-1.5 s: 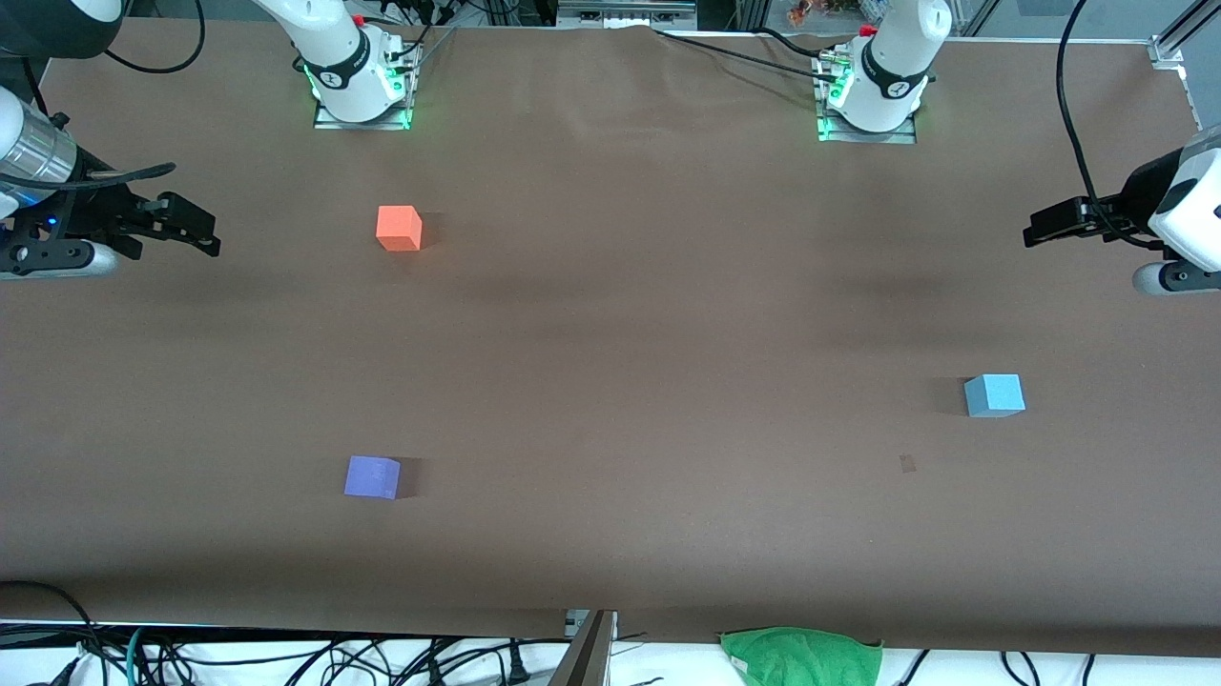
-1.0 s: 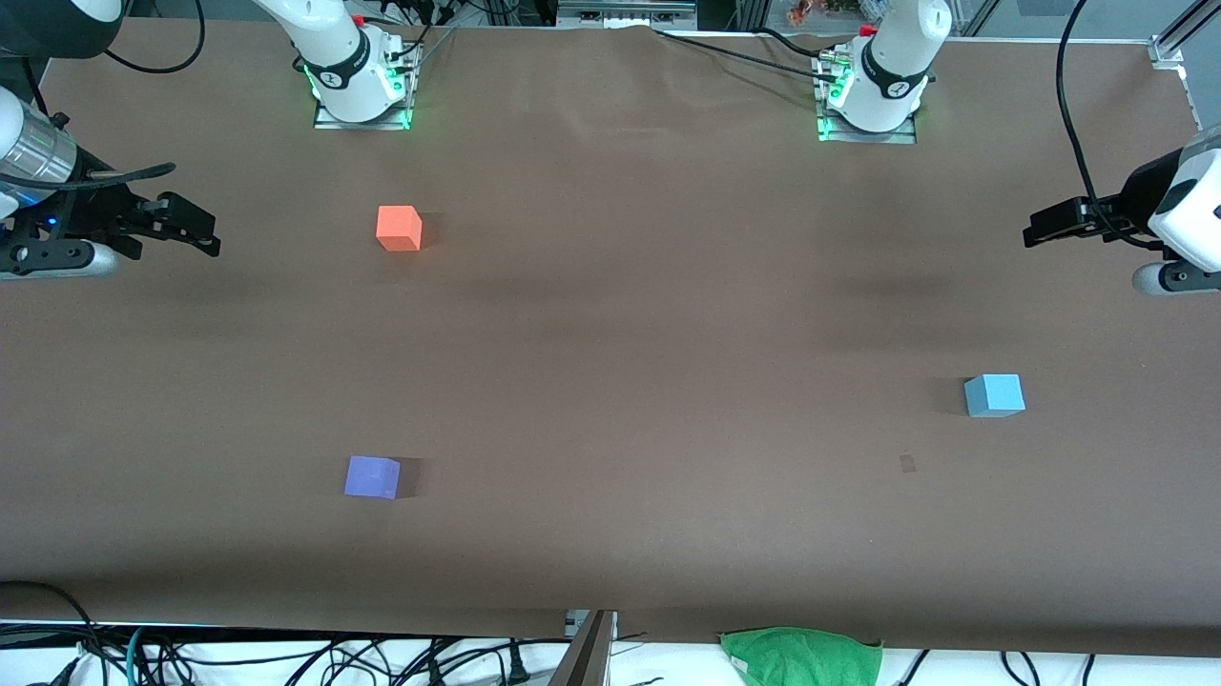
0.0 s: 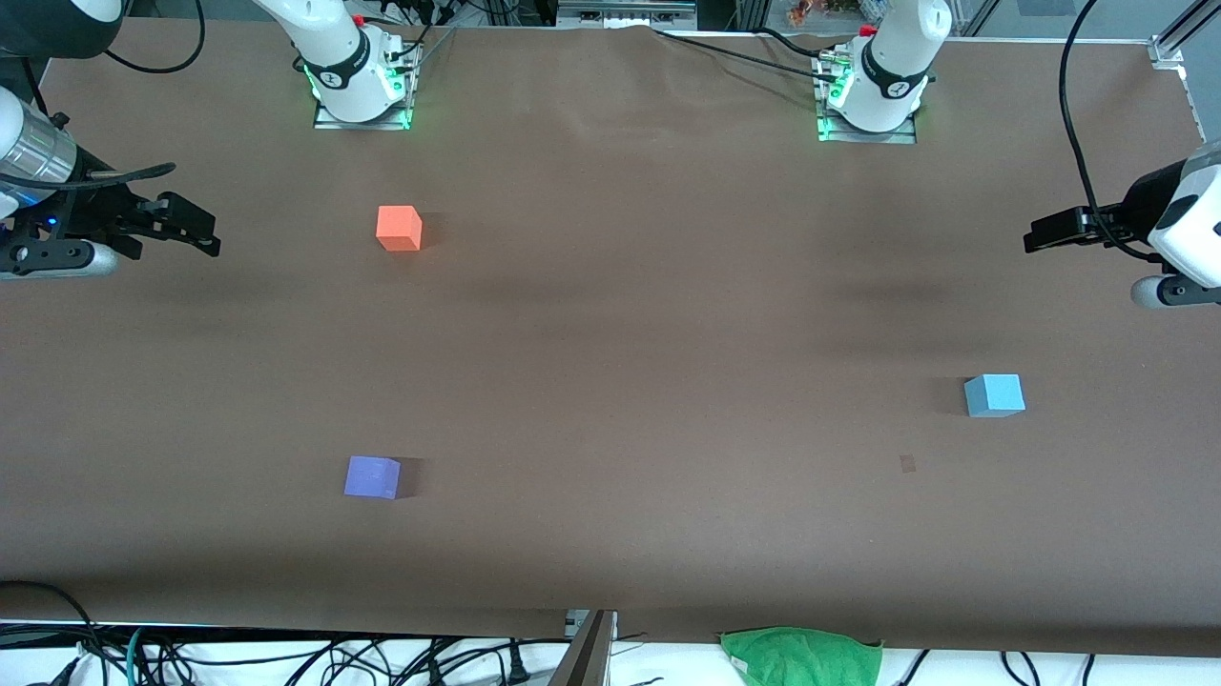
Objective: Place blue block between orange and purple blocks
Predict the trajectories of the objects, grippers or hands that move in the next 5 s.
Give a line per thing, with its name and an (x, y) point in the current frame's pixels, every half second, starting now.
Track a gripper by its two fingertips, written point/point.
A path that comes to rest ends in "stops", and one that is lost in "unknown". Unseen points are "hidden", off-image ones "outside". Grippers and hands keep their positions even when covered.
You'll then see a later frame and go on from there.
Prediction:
light blue block: (994, 394) (994, 394) (994, 394) (994, 394) (994, 394) (994, 394) (994, 394) (994, 394) (994, 394) (977, 408) (871, 404)
robot's left gripper: (1028, 244)/(1100, 238) (1027, 245)/(1100, 240) (1037, 249)/(1109, 241) (1033, 308)/(1094, 300) (1003, 360)/(1058, 357) (985, 381)/(1037, 379) (980, 389)/(1032, 388) (972, 396)/(1023, 395) (977, 397)/(1009, 397) (971, 407)/(1002, 409) (853, 404)/(883, 406)

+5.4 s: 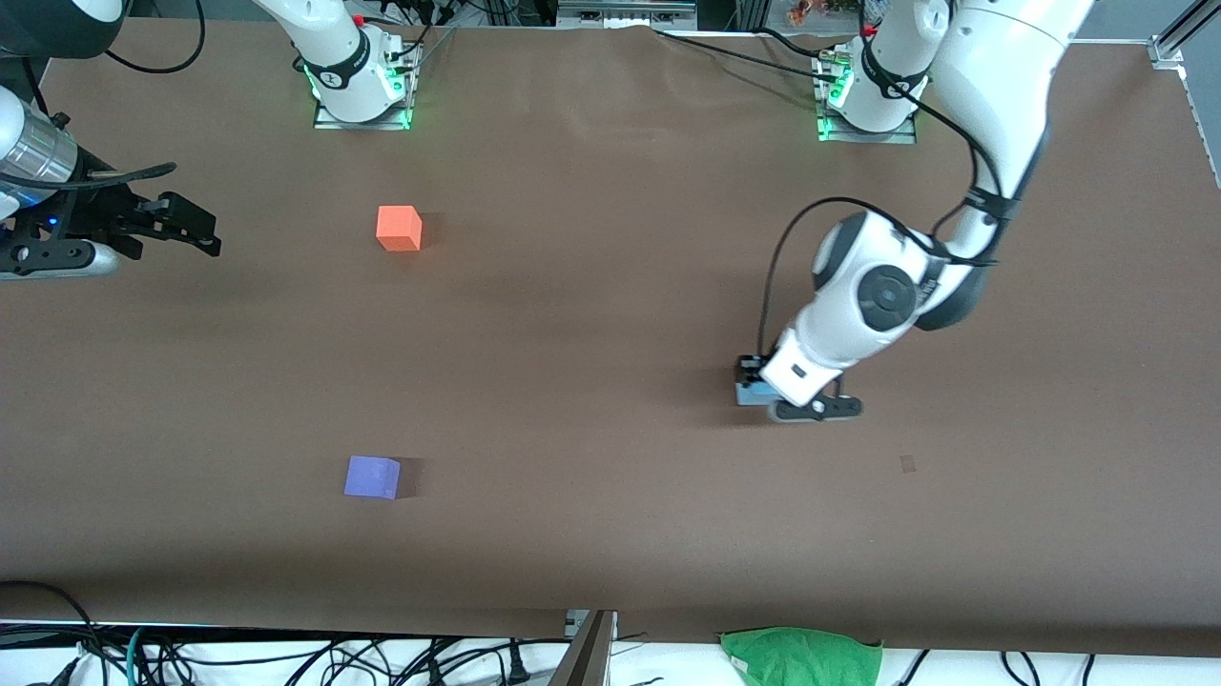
light blue block: (759, 385) (680, 368) hidden hidden (637, 347) stops
robot's left gripper: (743, 381)/(776, 380) (666, 362)/(699, 362) (622, 345)/(656, 345) (615, 347)/(659, 345) (639, 361)/(695, 351) (793, 373)/(858, 360) (958, 298)/(1033, 288) (1056, 273)/(1135, 264) (1047, 273)/(1126, 266) stops
robot's right gripper: (143, 252)/(214, 249) (143, 252)/(214, 249) (143, 252)/(214, 249) (143, 252)/(214, 249) (142, 252)/(213, 249) (174, 269)/(244, 265) (309, 317)/(367, 307) (506, 318)/(561, 324) (595, 323)/(644, 335) (610, 329)/(659, 339) (617, 345)/(667, 348)

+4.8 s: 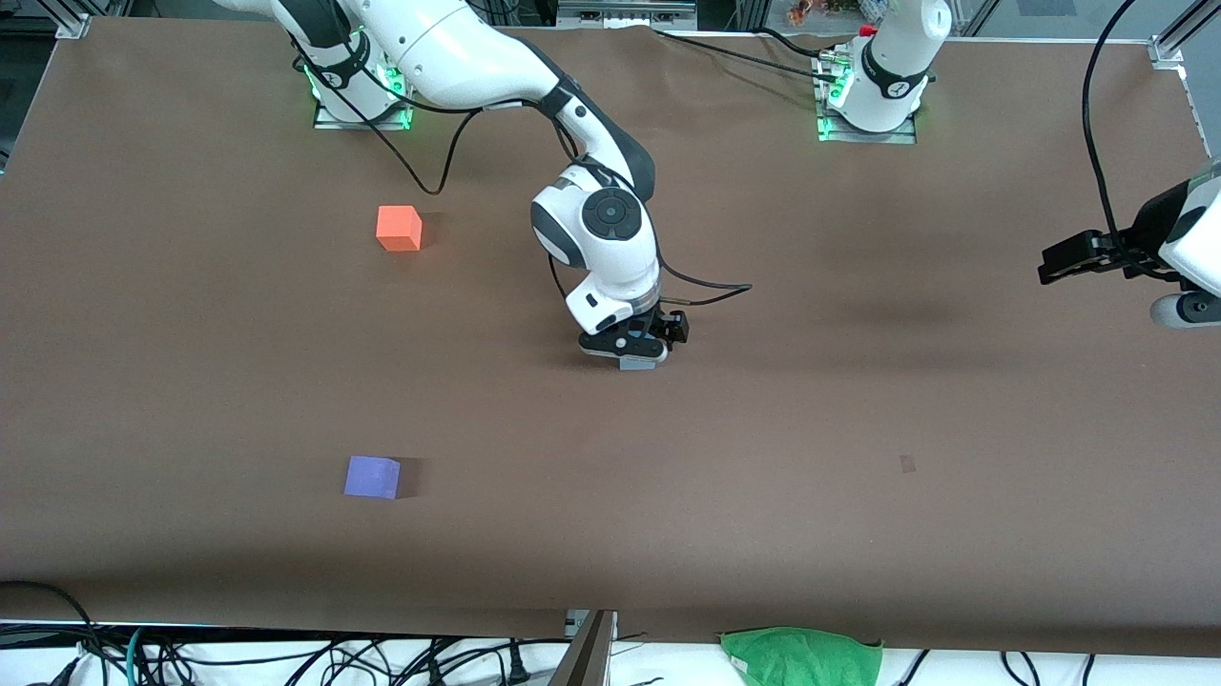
light blue block: (637, 347) (637, 347) (592, 357) (538, 369) (487, 361) (436, 342) (389, 324) stops
robot's right gripper: (617, 341)/(668, 347) (615, 346)/(665, 347) (621, 349)/(652, 350) (548, 369)/(581, 368) (432, 343)/(464, 343) (372, 319)/(403, 319) (371, 326)/(401, 327) (372, 330)/(403, 332) (361, 334)/(411, 335) (333, 307)/(391, 309) (277, 235)/(342, 233)

